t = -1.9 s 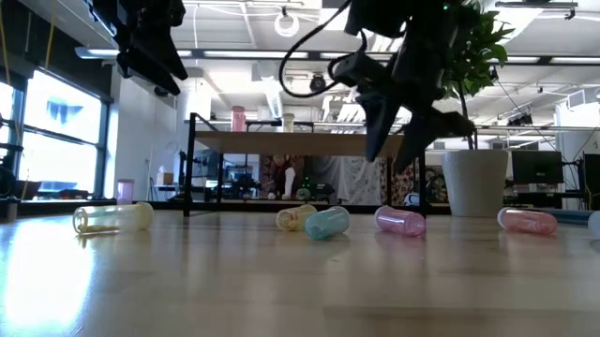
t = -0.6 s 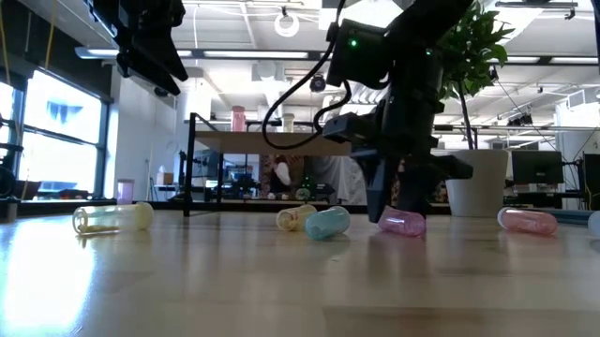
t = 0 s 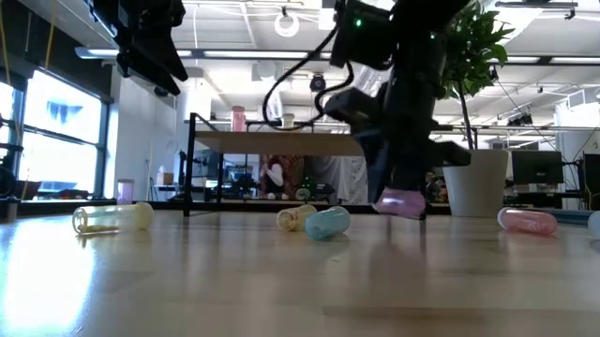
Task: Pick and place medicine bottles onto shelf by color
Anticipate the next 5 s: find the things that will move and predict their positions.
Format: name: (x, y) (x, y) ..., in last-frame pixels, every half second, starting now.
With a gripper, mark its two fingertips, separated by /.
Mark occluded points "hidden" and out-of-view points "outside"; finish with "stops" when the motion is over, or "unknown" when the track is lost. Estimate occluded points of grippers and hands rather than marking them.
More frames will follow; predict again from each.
purple medicine bottle: (399, 201) (340, 124) (341, 121) (342, 117) (336, 119) (334, 122) stops
robot's left gripper: (181, 93)/(189, 81) (183, 91)/(191, 80) (185, 90)/(193, 78) (195, 78)/(206, 72) (197, 70)/(209, 68) stops
robot's right gripper: (375, 203)/(389, 208) (328, 122)/(340, 130) (317, 88)/(327, 93) (336, 97)/(346, 97) (329, 108)/(339, 108) (325, 116)/(334, 116) (326, 119)/(335, 119) (326, 120)/(338, 119) (326, 117)/(338, 116) (324, 111)/(336, 110) (327, 95)/(339, 93)

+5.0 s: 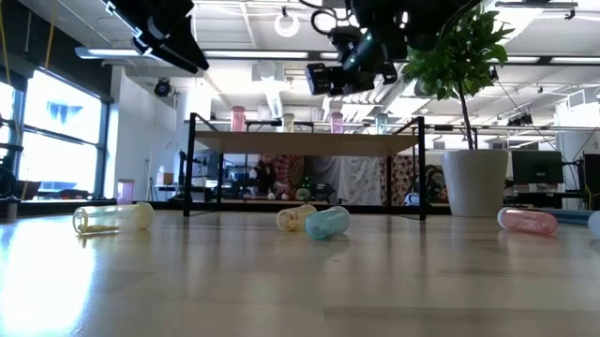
yellow medicine bottle: (113, 217) (113, 217) (113, 217) (113, 217) (113, 217) (113, 217) (110, 216) (130, 182) (195, 79) (216, 29) (238, 5)
robot's left gripper: (197, 70)/(209, 68) (178, 86)/(187, 74) (148, 85)/(156, 62) (127, 113)/(139, 94) (102, 165)/(119, 158) (104, 209)/(128, 210) (114, 229)/(128, 231) (124, 211)/(131, 209) (197, 95)/(204, 87) (220, 36)/(225, 28) (247, 12)/(251, 3)
robot's right gripper: (327, 95)/(339, 93) (332, 56)/(345, 56) (333, 22)/(346, 26) (311, 28)/(322, 35) (296, 16)/(302, 28) (303, 26)/(309, 36) (305, 30)/(310, 39) (307, 9)/(312, 21) outside outside outside

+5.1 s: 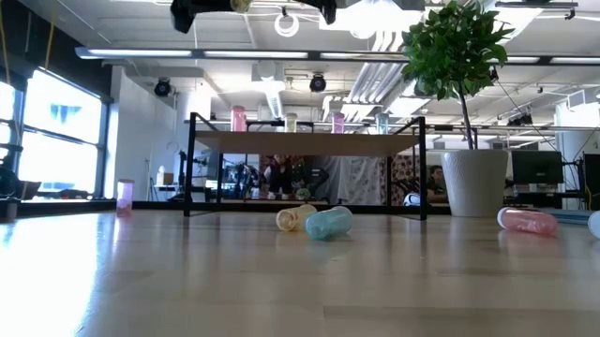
yellow medicine bottle: (243, 2) (252, 0) (254, 0) (257, 0) (261, 0) (261, 1) (261, 2) (266, 3) (283, 3) (304, 7) (308, 38)
robot's left gripper: (251, 9)/outside (261, 3)/outside (263, 2)/outside outside (270, 2)/outside (268, 3)/outside (268, 5)/outside (267, 6)/outside (251, 9)/outside (231, 20)/(233, 2) (205, 38)/(206, 18)
robot's right gripper: outside outside outside outside outside outside outside outside outside outside/(305, 0) (302, 24)/(308, 30)

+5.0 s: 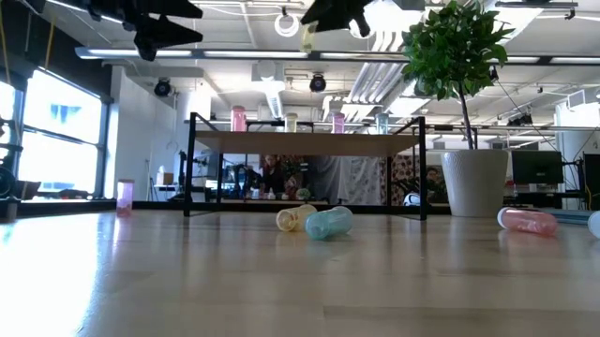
yellow medicine bottle: (308, 38) (293, 73) (287, 104) (288, 116) (289, 121) stops
robot's left gripper: (205, 38)/(206, 18) (193, 27)/(193, 6) (193, 27)/(193, 5) (193, 27)/(193, 6) (193, 27)/(193, 6) (193, 27)/(193, 6) (193, 27)/(193, 6) (193, 27)/(193, 6) (193, 30)/(193, 9) (192, 34)/(192, 14) (190, 38)/(193, 21)
robot's right gripper: (302, 24)/(308, 30) (284, 60)/(289, 65) (279, 96)/(284, 99) (281, 106)/(287, 109) (282, 111)/(287, 113) (281, 111)/(287, 114) (281, 111)/(288, 114) (281, 111)/(288, 114) (280, 108)/(290, 112) (283, 86)/(293, 91) (304, 61)/(316, 75)

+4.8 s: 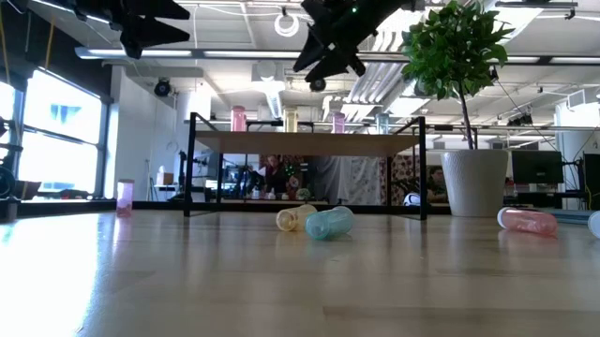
robot's left gripper: (191, 37)/(193, 19) (190, 38)/(193, 21) (190, 38)/(193, 20) (190, 39)/(193, 20) (189, 40)/(193, 22) (189, 42)/(194, 22) (188, 43)/(194, 22) (186, 56)/(192, 36) stops
robot's right gripper: (294, 71)/(304, 80) (338, 63)/(350, 79) (419, 75)/(426, 87) (502, 73)/(496, 79) outside/(586, 103) outside/(578, 127) (598, 163)/(573, 168) outside/(588, 199) outside outside outside

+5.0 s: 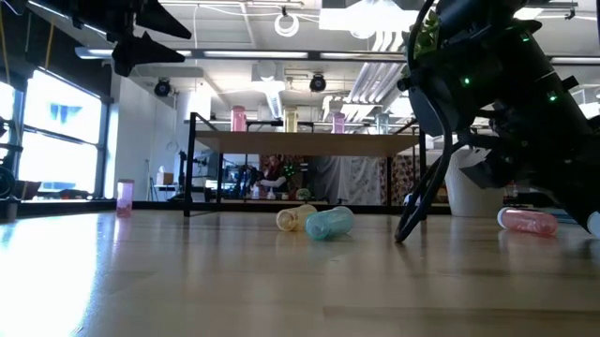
blue medicine bottle: (596, 225) (545, 177) (493, 130) (439, 96) (397, 83) (413, 73) (391, 93) (390, 106) (389, 119) stops
robot's left gripper: (186, 59)/(193, 39) (186, 59)/(193, 39) (186, 59)/(193, 39) (186, 57)/(193, 40) (190, 45)/(196, 27) stops
robot's right gripper: outside outside (561, 152)/(548, 159) (404, 82)/(408, 91) (384, 65)/(391, 70) (402, 57)/(409, 62) (381, 79)/(387, 83) (383, 99)/(389, 103) (382, 107)/(388, 111) (380, 112)/(386, 116) (381, 113)/(387, 118)

